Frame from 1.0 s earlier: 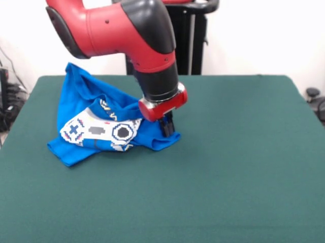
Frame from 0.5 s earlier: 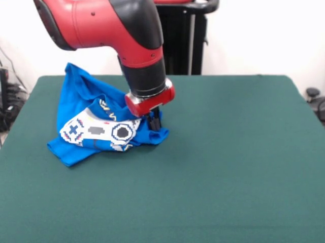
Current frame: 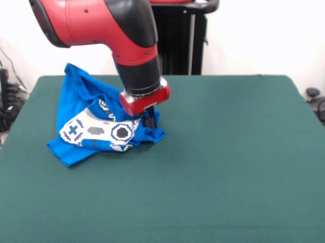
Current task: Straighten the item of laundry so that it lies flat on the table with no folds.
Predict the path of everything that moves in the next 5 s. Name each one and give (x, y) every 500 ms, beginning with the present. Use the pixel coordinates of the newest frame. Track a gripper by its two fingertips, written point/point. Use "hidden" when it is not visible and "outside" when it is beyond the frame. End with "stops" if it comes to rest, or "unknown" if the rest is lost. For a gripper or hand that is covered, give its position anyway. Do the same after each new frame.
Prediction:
gripper: (152, 131)/(152, 131) (144, 130)/(144, 130) (146, 133)/(146, 133) (161, 145)/(161, 145) (184, 143)/(184, 143) (215, 140)/(215, 140) (204, 132)/(204, 132) (176, 129)/(176, 129) (156, 130)/(156, 130) (153, 123)/(145, 126) (158, 122)/(142, 128)

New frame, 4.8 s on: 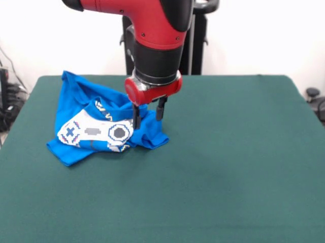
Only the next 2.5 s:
gripper: (158, 121)/(142, 127) (158, 122)/(142, 128) (158, 122)/(142, 128) (157, 126)/(140, 132) (155, 132)/(140, 138) (153, 133)/(138, 139)

